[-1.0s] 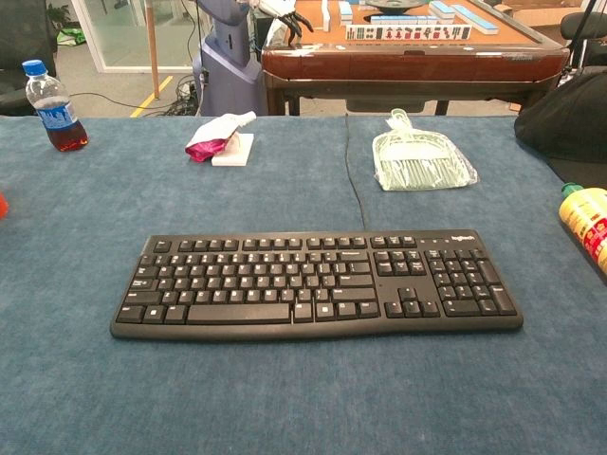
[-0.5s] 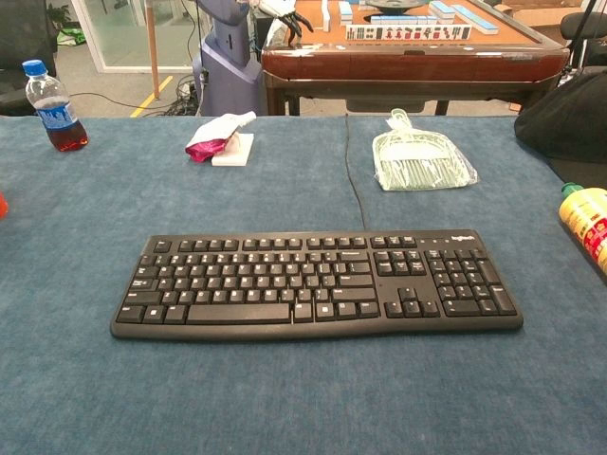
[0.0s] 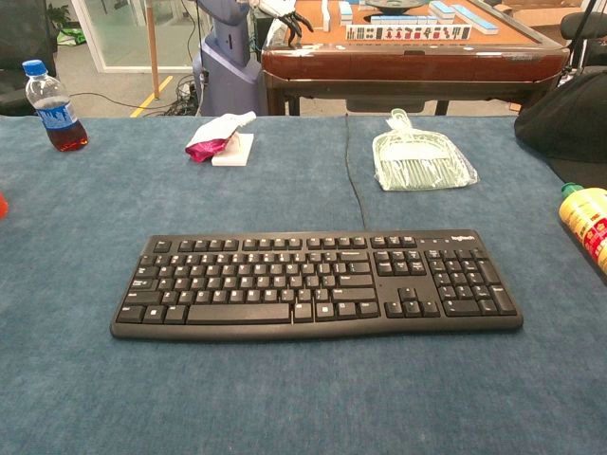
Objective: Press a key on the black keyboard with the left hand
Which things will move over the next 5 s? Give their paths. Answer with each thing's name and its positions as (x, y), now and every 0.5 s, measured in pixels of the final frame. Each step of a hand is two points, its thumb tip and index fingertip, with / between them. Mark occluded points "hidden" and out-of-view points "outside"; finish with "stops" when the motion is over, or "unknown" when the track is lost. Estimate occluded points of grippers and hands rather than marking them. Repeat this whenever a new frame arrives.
left white and black robot hand: outside (26, 263)/(110, 186) (71, 289)/(163, 220) (95, 302)/(185, 238) (101, 326)/(190, 263) (104, 346)/(195, 282) (101, 359)/(190, 298) (89, 367)/(178, 308) (82, 372)/(173, 314) (88, 372)/(178, 315) (91, 371)/(177, 316)

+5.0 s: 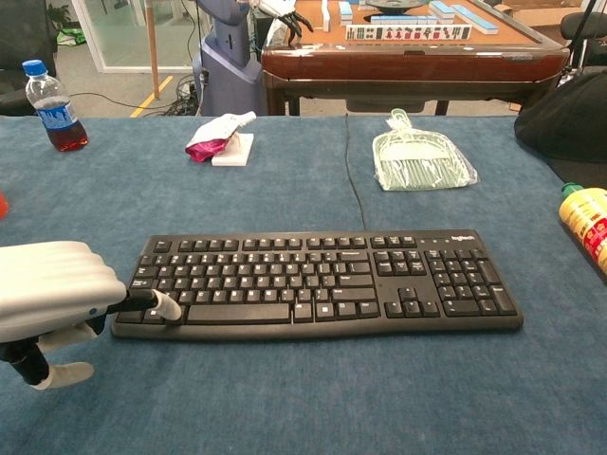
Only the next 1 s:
left white and black robot hand: (91, 371)/(177, 316) (88, 300)/(164, 228) outside

